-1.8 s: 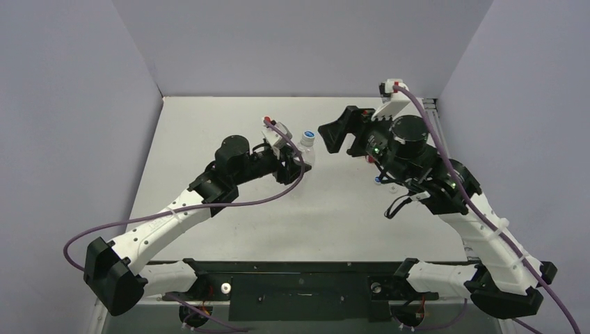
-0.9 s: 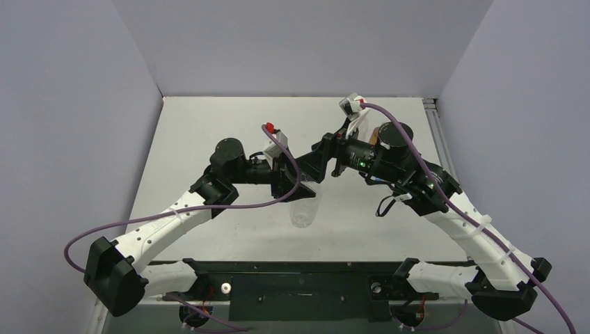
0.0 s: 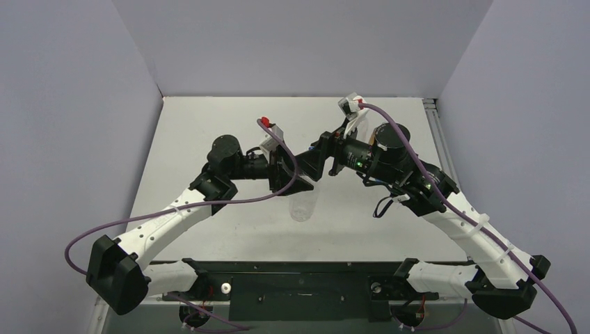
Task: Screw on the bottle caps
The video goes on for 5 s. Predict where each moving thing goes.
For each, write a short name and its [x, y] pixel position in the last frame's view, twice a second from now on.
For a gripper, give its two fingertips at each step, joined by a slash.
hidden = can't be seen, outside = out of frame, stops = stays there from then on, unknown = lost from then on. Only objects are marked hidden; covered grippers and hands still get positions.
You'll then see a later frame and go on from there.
clear plastic bottle: [305, 187] [300, 180] [306, 190] [307, 191] [308, 185] [308, 177] [309, 174] [309, 179] [309, 183] [310, 182] [331, 181]
robot's left gripper: [312, 173]/[313, 183] [307, 168]/[308, 177] [314, 179]/[314, 189] [315, 178]/[314, 189] [317, 174]/[319, 184] [318, 159]/[325, 169] [313, 170]/[319, 180] [315, 170]/[319, 182] [313, 173]/[318, 184] [313, 173]/[318, 185] [302, 163]/[316, 189]
robot's right gripper: [292, 159]/[308, 148] [307, 161]/[323, 149] [295, 160]/[308, 152] [306, 159]/[313, 154] [312, 154]/[317, 152] [317, 142]/[327, 143] [317, 147]/[335, 145] [310, 162]/[324, 159] [312, 165]/[325, 162] [312, 166]/[319, 164] [330, 164]/[338, 163]

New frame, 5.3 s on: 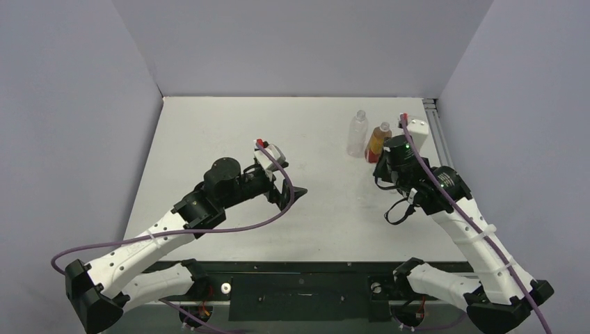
clear plastic bottle: [380, 185] [417, 181] [424, 181] [429, 181] [431, 182] [431, 182] [431, 182] [431, 182] hidden hidden hidden
clear plastic bottle: [357, 134] [357, 134] [357, 134] [357, 134] [357, 134] [357, 134] [357, 134] [357, 134] [357, 134] [357, 134] [345, 144]
robot's left gripper: [289, 165]/[306, 188] [278, 170]/[297, 192] [272, 175]/[292, 196] [272, 175]/[292, 197] [273, 176]/[292, 197] [273, 176]/[292, 197] [273, 176]/[292, 197] [271, 174]/[291, 194] stops
robot's right gripper: [380, 164]/[388, 166] [439, 164]/[445, 169] [442, 164]/[447, 169] [439, 160]/[446, 167] [435, 163]/[448, 175] [435, 164]/[450, 178] [440, 148]/[459, 164] [371, 112]/[388, 117] [357, 113]/[369, 115] [356, 114]/[364, 116] [354, 116]/[360, 117]

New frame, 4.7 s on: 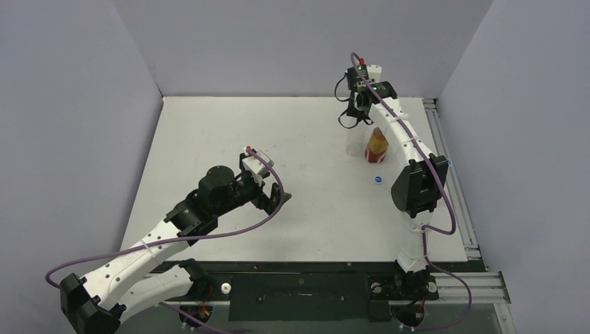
clear plastic bottle: [356, 134] [337, 151] [318, 169] [312, 174] [308, 176] [297, 175] [282, 173] [268, 172] [268, 174] [270, 177] [275, 184]
robot's left gripper: [270, 174]/[290, 193] [275, 170]/[293, 189] [297, 160]/[312, 186] [311, 160]/[322, 189] [318, 172]/[321, 181] [309, 172]/[310, 173] [277, 169]/[279, 171] [273, 171]/[275, 173] [272, 174]/[274, 176] [272, 175]/[274, 177] [282, 186]/[283, 188]
robot's right gripper: [357, 115]/[362, 116] [349, 123]/[356, 124] [334, 148]/[341, 148] [324, 158]/[331, 158] [325, 159]/[331, 159] [335, 152]/[353, 155] [365, 171]/[378, 175] [370, 174]/[380, 178] [372, 175]/[380, 179] [369, 177]/[373, 179] [348, 158]/[353, 160]

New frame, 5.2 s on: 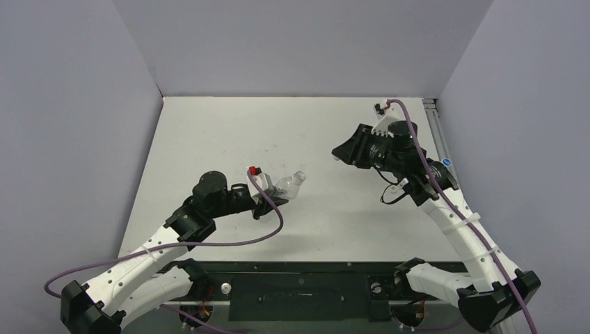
clear plastic bottle: [279, 192] [284, 199] [283, 202] [284, 201] [286, 201] [287, 203] [289, 183] [293, 171] [299, 167] [296, 177] [296, 193]
blue bottle cap: [336, 157] [310, 182] [310, 184] [307, 189] [308, 191] [309, 190] hidden hidden [315, 148] [312, 155] [312, 169]
robot's left gripper: [287, 194]/[288, 197] [292, 201]/[293, 204] [291, 203]/[292, 206] [291, 203]/[292, 206] [295, 202]/[295, 206] [296, 202]/[296, 205] [292, 181]/[294, 183] [289, 169]/[291, 171] [301, 165]/[303, 168] [301, 175]/[303, 178] [303, 196]/[304, 199]
robot's right gripper: [335, 151]/[339, 153] [308, 176]/[311, 176] [308, 178]/[311, 178] [308, 184]/[311, 184] [308, 187]/[312, 186] [308, 187]/[313, 186] [301, 162]/[307, 162] [300, 148]/[305, 150] [295, 132]/[319, 140] [322, 144]/[343, 141] [315, 175]/[326, 164]

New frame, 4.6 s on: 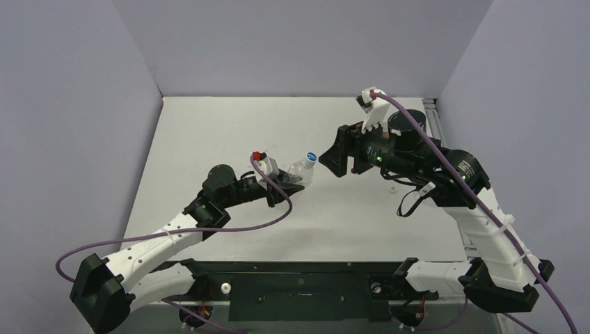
clear plastic bottle: [295, 180] [296, 198] [295, 191] [295, 183] [294, 176] [291, 173] [295, 174] [295, 196] [292, 212] [292, 209] [294, 182]
blue bottle cap: [311, 158] [313, 173] hidden hidden hidden hidden [308, 154] [312, 177] [311, 188] [311, 188] hidden
robot's left gripper: [302, 181]/[303, 184] [303, 199]/[303, 203] [303, 203]/[303, 206] [303, 194]/[303, 197] [299, 175]/[302, 178] [297, 165]/[300, 167] [299, 174]/[301, 177] [302, 201]/[303, 205] [302, 213]/[301, 216] [301, 210]/[301, 213] [299, 180]/[301, 183]
robot's right gripper: [321, 157]/[338, 151] [314, 177]/[324, 166] [307, 184]/[312, 177] [306, 176]/[311, 172] [304, 156]/[310, 156] [288, 146]/[310, 150] [305, 143]/[330, 143] [313, 181]/[323, 172] [308, 194]/[317, 184] [309, 192]/[313, 188] [304, 161]/[310, 160]

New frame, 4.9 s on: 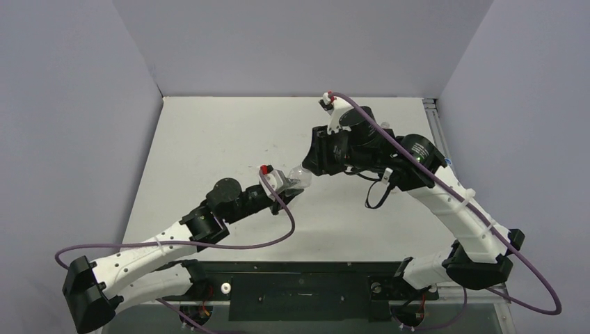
clear plastic bottle: [294, 183] [297, 175] [301, 178] [297, 211] [293, 224] [293, 224] [295, 222] [298, 190] [299, 183] [297, 197] [294, 213]
blue bottle cap: hidden hidden [317, 161] [317, 188] [314, 200] [315, 198] [315, 195] hidden hidden [317, 179] [317, 189]
robot's left gripper: [301, 183]/[303, 187] [293, 169]/[296, 171] [303, 179]/[305, 182] [307, 213]/[307, 216] [304, 224]/[303, 227] [304, 224]/[303, 227] [305, 221]/[304, 224] [304, 191]/[306, 195] [296, 180]/[298, 183] [303, 197]/[303, 200] [304, 219]/[303, 222]
robot's right gripper: [304, 165]/[310, 163] [295, 150]/[308, 153] [313, 140]/[339, 140] [314, 185]/[328, 173] [312, 200]/[319, 189] [312, 203]/[317, 195] [313, 199]/[317, 194] [309, 171]/[315, 170] [294, 158]/[314, 164] [312, 155]/[331, 152] [314, 200]/[324, 189]

